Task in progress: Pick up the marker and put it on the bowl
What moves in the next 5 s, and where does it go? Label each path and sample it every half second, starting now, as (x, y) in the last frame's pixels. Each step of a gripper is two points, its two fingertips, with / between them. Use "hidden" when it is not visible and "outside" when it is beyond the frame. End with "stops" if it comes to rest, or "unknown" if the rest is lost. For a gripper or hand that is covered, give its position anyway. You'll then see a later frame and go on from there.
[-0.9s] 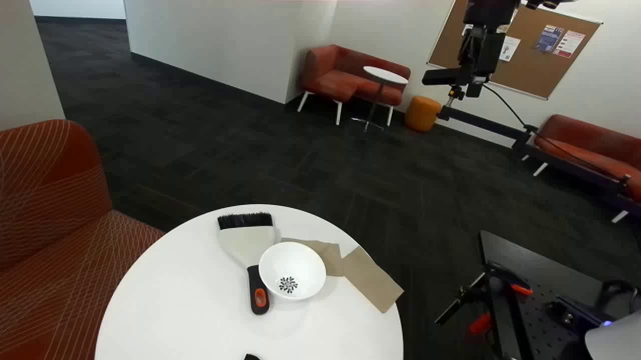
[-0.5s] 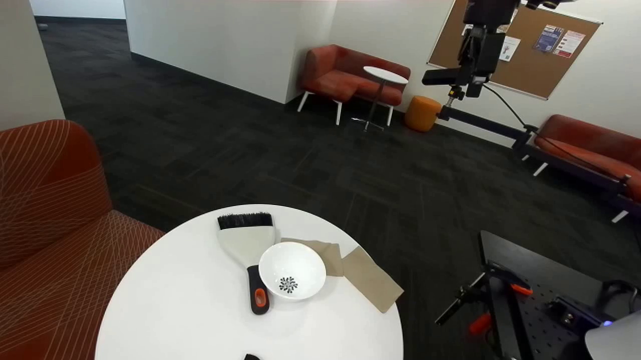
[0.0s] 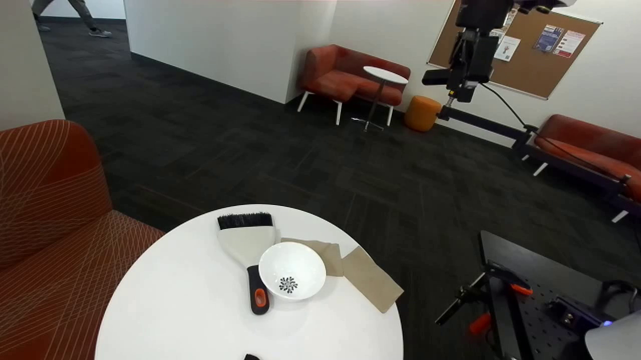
gripper: (450, 89)/(462, 101) (413, 131)/(423, 150) (386, 178)/(391, 207) (385, 182)/(389, 211) (374, 205)/(380, 240) (342, 258)/(345, 305) (310, 298)/(309, 351) (286, 324)/outside (279, 337)/outside (275, 339)/outside (273, 348)/outside

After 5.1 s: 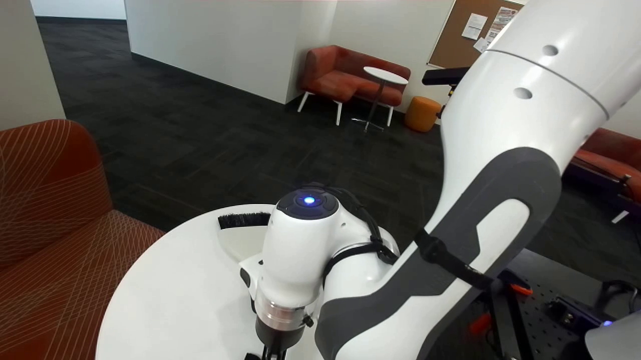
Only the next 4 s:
black marker: (254, 359) (254, 359) (264, 316) (274, 270) (283, 229) (290, 238) (294, 257) (292, 262) (280, 265)
gripper: (272, 353)/outside outside (267, 332)/(265, 338) (271, 262)/(269, 267) (280, 223)/(277, 226) (286, 233)/(284, 237) (290, 250)/(288, 254) (290, 253)/(287, 258) (292, 241)/(279, 263)

